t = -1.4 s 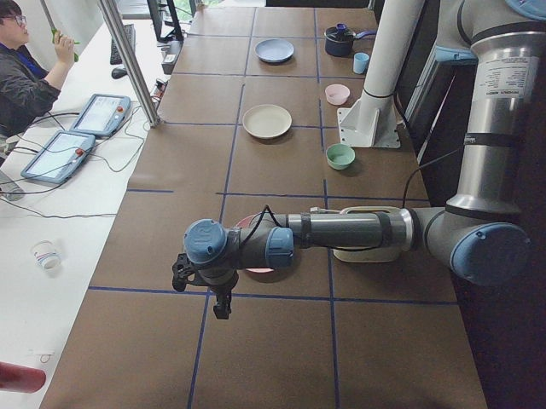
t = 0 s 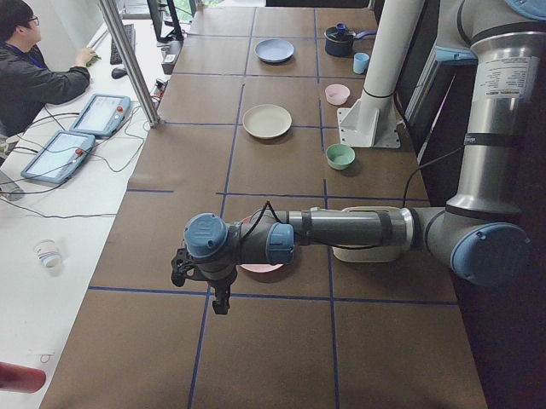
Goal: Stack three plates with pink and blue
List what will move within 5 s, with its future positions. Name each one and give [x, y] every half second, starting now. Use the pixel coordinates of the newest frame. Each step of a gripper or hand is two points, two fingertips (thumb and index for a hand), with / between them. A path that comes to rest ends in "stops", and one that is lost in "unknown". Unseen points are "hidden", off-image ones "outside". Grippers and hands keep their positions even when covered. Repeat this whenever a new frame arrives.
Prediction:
pink plate: [259, 243] [259, 243] [259, 243] [259, 243] [259, 243] [259, 235] [258, 224] [258, 207] [258, 168] [258, 129] [260, 118]
person's hand: [88, 51]/[96, 52] [89, 51]/[98, 53] [90, 52]/[100, 54] [68, 48]/[75, 48] [22, 40]/[20, 34] [13, 37]/[10, 28] [14, 35]/[14, 25] [15, 33]/[16, 23] stops
robot's left gripper: [227, 306]/[231, 275] [245, 293]/[245, 263] [259, 281]/[257, 255] [263, 282]/[260, 257] [264, 283]/[262, 259] [264, 276]/[263, 266] [269, 263]/[269, 261] [256, 229]/[256, 227] [240, 167]/[240, 166] [262, 134]/[262, 133] [273, 128]/[273, 127]

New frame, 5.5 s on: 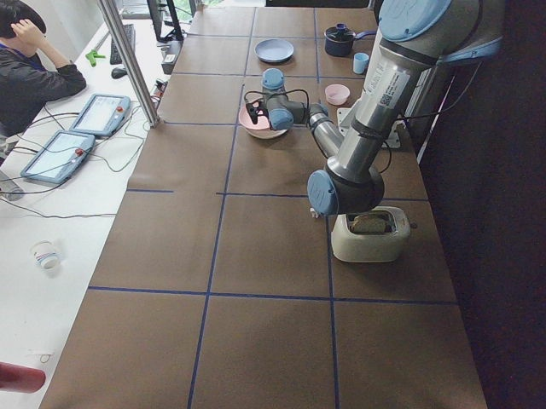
blue plate: [275, 50] [275, 50] [275, 50] [275, 50] [275, 50] [275, 50] [272, 46] [262, 41] [252, 36] [257, 62] [265, 92]
robot's left gripper: [273, 128]/[272, 127] [275, 130]/[269, 116] [271, 125]/[263, 107] [267, 126]/[259, 107] [265, 128]/[257, 110] [263, 133]/[255, 114] [261, 159]/[255, 139] [255, 193]/[253, 172] [241, 220]/[245, 197] [232, 253]/[238, 227] [231, 267]/[238, 240]
robot's right gripper: [271, 3]/outside [272, 12]/[274, 7] [273, 26]/[275, 20] [275, 37]/[278, 31] [277, 41]/[279, 37] [278, 41]/[278, 40] [275, 32]/[275, 32] [266, 19]/[266, 19] [256, 24]/[256, 24] [256, 46]/[256, 46] [269, 75]/[269, 75]

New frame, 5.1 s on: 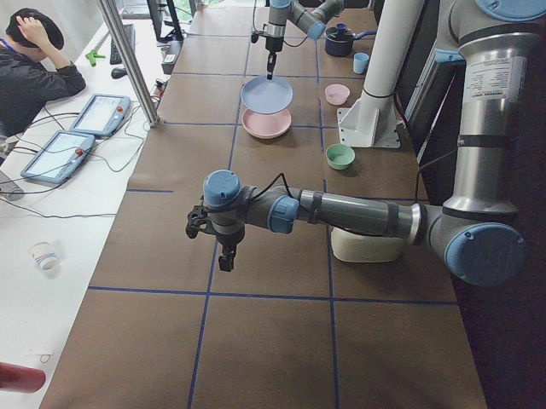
blue plate: [266, 95] [268, 107] [268, 116] stops
robot's left gripper: [231, 267]/[238, 240] [231, 267]/[239, 240] [231, 267]/[238, 240] [233, 271]/[240, 243] [235, 280]/[241, 250] [244, 303]/[248, 272] [251, 309]/[254, 277] [253, 312]/[255, 280] [252, 313]/[255, 281] [251, 313]/[254, 281] [246, 309]/[250, 278]
robot's right gripper: [270, 78]/[270, 77] [272, 87]/[273, 87] [273, 90]/[274, 87] [263, 71]/[266, 63] [257, 33]/[257, 25] [266, 11]/[265, 4] [272, 9]/[272, 3] [276, 7]/[276, 2] [278, 4]/outside stops

